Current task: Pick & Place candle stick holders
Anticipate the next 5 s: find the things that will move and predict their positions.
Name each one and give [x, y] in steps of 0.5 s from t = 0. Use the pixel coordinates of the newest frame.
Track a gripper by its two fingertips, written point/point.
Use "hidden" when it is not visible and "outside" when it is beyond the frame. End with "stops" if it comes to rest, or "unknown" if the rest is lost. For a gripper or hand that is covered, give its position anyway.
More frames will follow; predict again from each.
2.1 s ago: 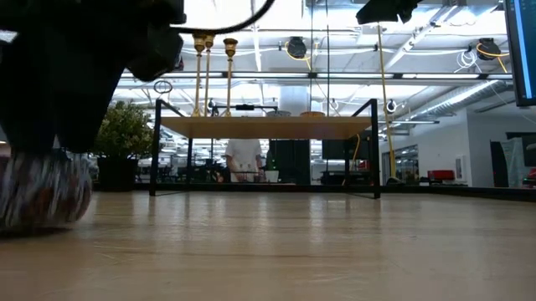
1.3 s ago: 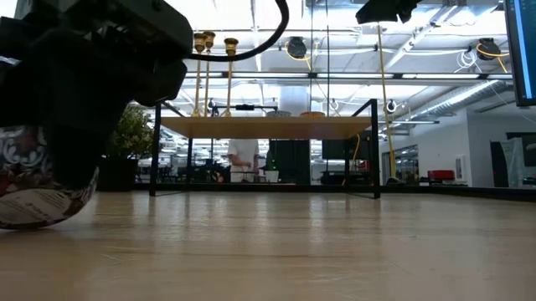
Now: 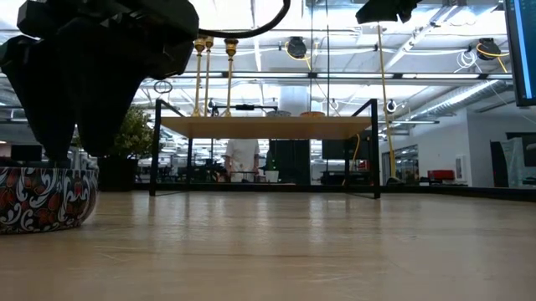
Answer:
round floral-patterned candle tin: [35, 201] [22, 200] [12, 199] [3, 198] [6, 198] [12, 198] [17, 197] stops
robot's left gripper: [52, 161]/[87, 161] [20, 189]/[53, 199] [19, 200]/[46, 214] [7, 208]/[24, 226] [10, 209]/[18, 228] [28, 207]/[45, 225] [81, 203]/[102, 217] [83, 178]/[96, 193] [116, 176]/[129, 183] [110, 176]/[129, 184] [39, 170]/[57, 180]

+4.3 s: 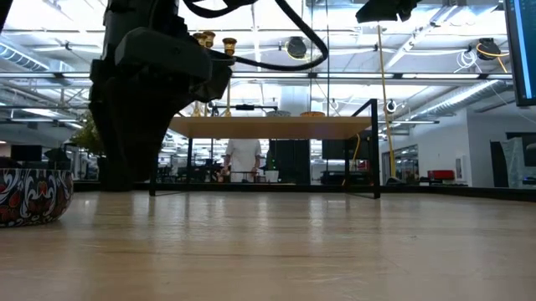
round floral-patterned candle tin: [18, 197] [18, 197] [16, 198] [14, 198] [13, 198] [13, 197] [13, 197] [83, 141] [216, 59] [285, 63] [297, 76]
robot's left gripper: [117, 176]/[131, 184] [65, 174]/[81, 180] [29, 170]/[46, 181] [31, 170]/[46, 184] outside/[8, 183] outside outside [52, 176]/[80, 179] [225, 63]/[253, 47] [283, 70]/[307, 63] [288, 86]/[314, 80]

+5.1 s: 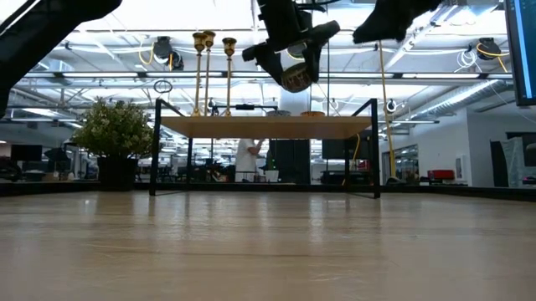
round floral-patterned candle tin: [297, 78] [301, 64] [297, 66] [301, 62] [302, 62] [304, 66] [307, 89] [318, 107] stops
robot's left gripper: [288, 86]/[315, 80] [294, 71]/[319, 69] [291, 71]/[315, 71] [295, 66]/[318, 67] [295, 67]/[318, 68] [297, 66]/[320, 67] [297, 66]/[321, 67] [298, 68]/[317, 69] [279, 71]/[292, 68] [259, 72]/[263, 72] [247, 21]/[247, 21]
robot's right gripper: [351, 39]/[353, 43] [337, 49]/[339, 56] [323, 57]/[325, 64] [312, 44]/[314, 65] [308, 44]/[312, 69] [305, 50]/[310, 74] [301, 56]/[305, 73] [304, 62]/[305, 65] [332, 92]/[332, 92] [341, 111]/[341, 111] [336, 122]/[336, 122]

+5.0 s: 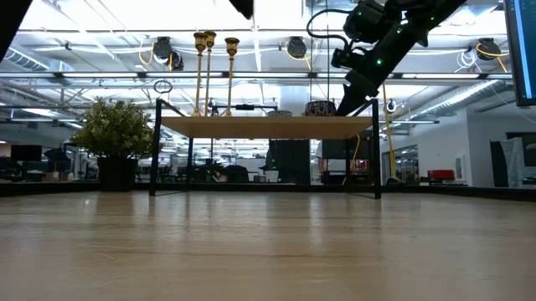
round floral-patterned candle tin: [320, 109] [317, 108] [314, 108] [311, 108] [310, 109] [310, 109] [298, 110] stops
robot's left gripper: [247, 21]/[247, 21] outside outside outside outside [178, 11]/[178, 11] [164, 27]/[164, 26] [156, 35]/[156, 35] [139, 57]/[139, 57] [128, 75]/[128, 75] [119, 91]/[119, 90]
robot's right gripper: [336, 122]/[336, 122] [329, 117]/[329, 117] [324, 102]/[324, 102] [326, 111]/[326, 111] [319, 104]/[319, 104] [330, 104]/[330, 104] [316, 114]/[316, 114] [333, 92]/[333, 92] [371, 48]/[371, 48] [398, 48]/[398, 48] [419, 41]/[419, 41]

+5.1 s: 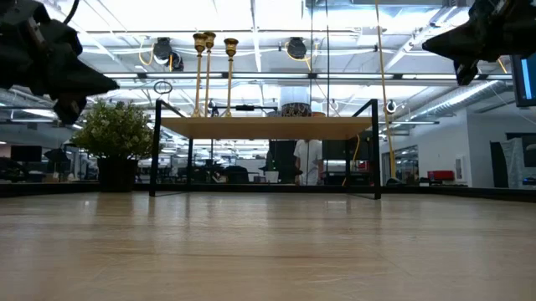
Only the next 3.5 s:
robot's right gripper: [421, 46]/[421, 46] [417, 83]/[417, 83] [412, 94]/[412, 94] stops

